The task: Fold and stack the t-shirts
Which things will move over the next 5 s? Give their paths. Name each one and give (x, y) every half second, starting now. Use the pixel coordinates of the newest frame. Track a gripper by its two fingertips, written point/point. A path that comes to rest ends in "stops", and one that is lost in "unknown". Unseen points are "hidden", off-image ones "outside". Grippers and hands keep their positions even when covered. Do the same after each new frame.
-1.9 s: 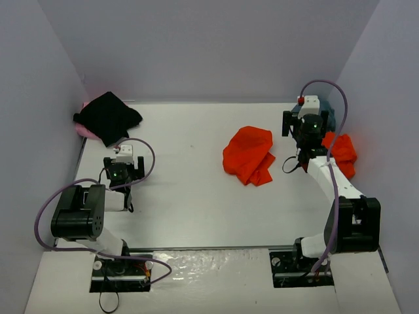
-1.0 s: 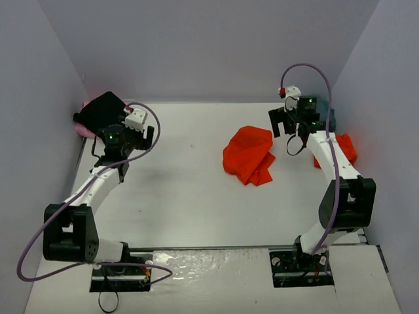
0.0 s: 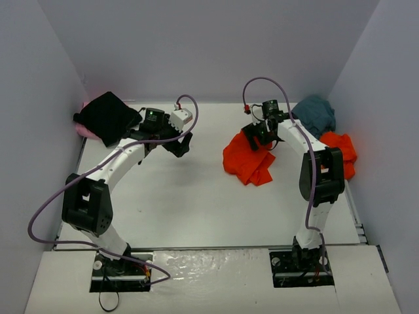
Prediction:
orange t-shirt: (249, 155) (249, 155) (249, 156) (242, 155) (213, 161) (222, 172) (254, 156) (255, 154) (255, 152) (255, 152) (244, 148)
left gripper: (178, 156)/(191, 133) (179, 159)/(191, 137) (178, 162)/(191, 140) (170, 157)/(183, 135) (136, 139)/(152, 119) (138, 143)/(154, 122) (150, 148)/(165, 128) (181, 148)/(194, 128) (203, 158)/(217, 139) (209, 158)/(220, 139) (195, 147)/(201, 138)
right gripper: (254, 149)/(268, 143) (261, 144)/(274, 137) (261, 146)/(265, 144) (252, 140)/(256, 138) (222, 152)/(227, 152) (232, 145)/(237, 145) (278, 119)/(282, 118) (283, 114)/(287, 113) (275, 109)/(279, 108) (270, 113)/(283, 109) (271, 115)/(284, 123)

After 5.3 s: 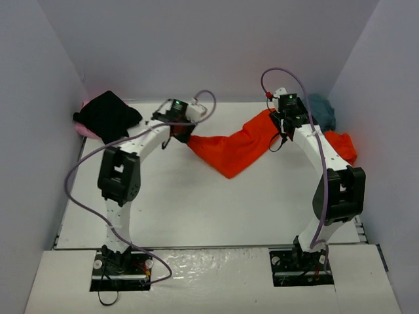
orange t-shirt: (237, 145) (131, 129) (172, 147) (187, 187) (184, 209) (183, 206) (183, 201) (193, 187) (203, 173) (205, 167) (204, 168)
left gripper: (187, 141)/(190, 137) (122, 98)/(126, 97) (150, 113)/(153, 110) (155, 147)/(158, 144) (148, 164)/(152, 162) (144, 159)/(148, 156) (143, 154)/(147, 150) (145, 158)/(149, 154) (147, 163)/(151, 158) (143, 157)/(156, 147) (167, 148)/(180, 134)
right gripper: (271, 116)/(285, 131) (265, 118)/(278, 136) (260, 119)/(273, 138) (248, 126)/(261, 145) (238, 153)/(251, 158) (230, 184)/(241, 178) (225, 203)/(233, 195) (236, 184)/(244, 177) (247, 165)/(255, 159) (246, 147)/(256, 140) (249, 145)/(261, 140)

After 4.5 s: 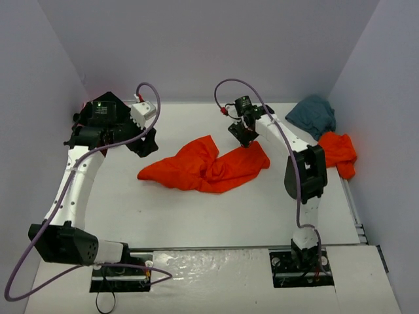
orange t-shirt: (204, 167) (204, 168) (204, 168) (204, 168) (204, 168) (204, 168) (205, 169) (205, 169) (205, 165) (204, 162) (201, 157)
left gripper: (142, 156)/(156, 145) (169, 147)/(182, 133) (189, 143)/(201, 126) (190, 150)/(201, 133) (191, 154)/(201, 136) (192, 157)/(202, 139) (193, 160)/(204, 142) (193, 158)/(200, 147) (184, 141)/(188, 138) (177, 134)/(181, 132) (172, 128)/(176, 125)
right gripper: (245, 146)/(255, 139) (250, 145)/(261, 140) (253, 145)/(265, 142) (254, 146)/(265, 143) (254, 146)/(265, 144) (254, 147)/(265, 144) (254, 147)/(264, 144) (254, 148)/(263, 145) (253, 148)/(263, 145) (242, 147)/(254, 141) (227, 149)/(240, 141)

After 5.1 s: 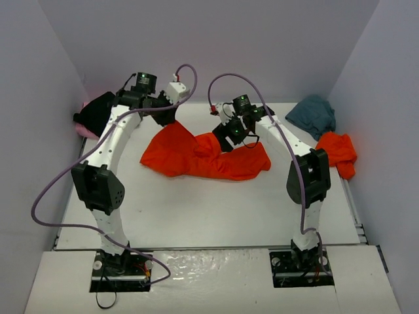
orange t-shirt: (200, 156) (192, 143) (182, 132) (156, 123) (141, 122) (131, 129) (122, 137) (121, 152) (125, 156) (126, 157) (123, 159)
left gripper: (170, 124)/(175, 121) (158, 105)/(163, 102) (148, 91)/(152, 87) (127, 77)/(132, 73) (114, 75)/(119, 71) (105, 71)/(109, 67) (96, 68)/(100, 63) (105, 81)/(109, 77) (108, 87)/(112, 83) (104, 90)/(109, 87) (100, 96)/(105, 92)
right gripper: (225, 150)/(238, 143) (210, 155)/(223, 146) (197, 158)/(208, 148) (187, 159)/(198, 150) (194, 154)/(204, 151) (217, 146)/(228, 145) (240, 139)/(252, 139) (208, 149)/(219, 143) (179, 163)/(189, 158) (164, 168)/(173, 165) (156, 174)/(162, 172)

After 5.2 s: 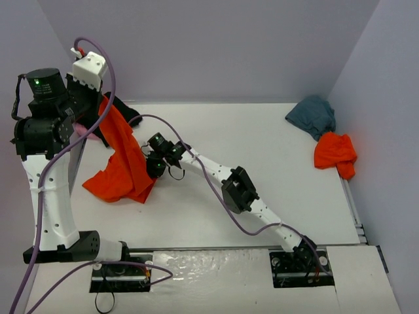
orange t-shirt: (122, 160) (148, 150) (173, 145) (177, 155) (177, 160) (177, 161) (177, 162) (177, 162) (178, 162) stops
left gripper: (99, 99)/(103, 95) (101, 98)/(106, 95) (104, 99)/(109, 95) (109, 106)/(114, 102) (116, 113)/(120, 110) (117, 116)/(122, 113) stops
right gripper: (152, 177)/(156, 176) (196, 164)/(200, 162) (237, 149)/(241, 147) (231, 148)/(238, 144) (218, 162)/(230, 155) (210, 181)/(222, 169) (205, 181)/(217, 169) (206, 179)/(219, 166) (204, 174)/(217, 161) (205, 177)/(217, 165) (206, 180)/(217, 167)

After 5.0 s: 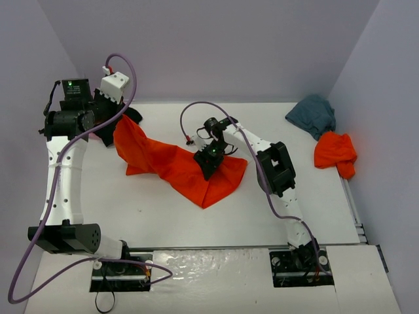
orange t-shirt: (179, 165) (179, 165) (179, 165) (179, 165) (178, 163) (167, 141) (156, 117) (178, 125) (192, 170) (200, 171) (200, 164)
left gripper: (120, 118)/(124, 114) (120, 118)/(124, 115) (120, 119)/(124, 116) (120, 119)/(124, 116) (118, 117)/(123, 113) (99, 94)/(104, 91) (59, 73)/(64, 71) (13, 95)/(20, 95) (42, 114)/(49, 114) (110, 100)/(114, 98) (133, 113)/(137, 110)
right gripper: (206, 180)/(217, 167) (205, 179)/(216, 167) (204, 182)/(215, 170) (205, 184)/(215, 174) (210, 178)/(214, 174) (232, 127)/(236, 125) (261, 84)/(265, 83) (330, 74)/(333, 72) (328, 96)/(332, 94) (284, 103)/(288, 102) (263, 114)/(267, 113)

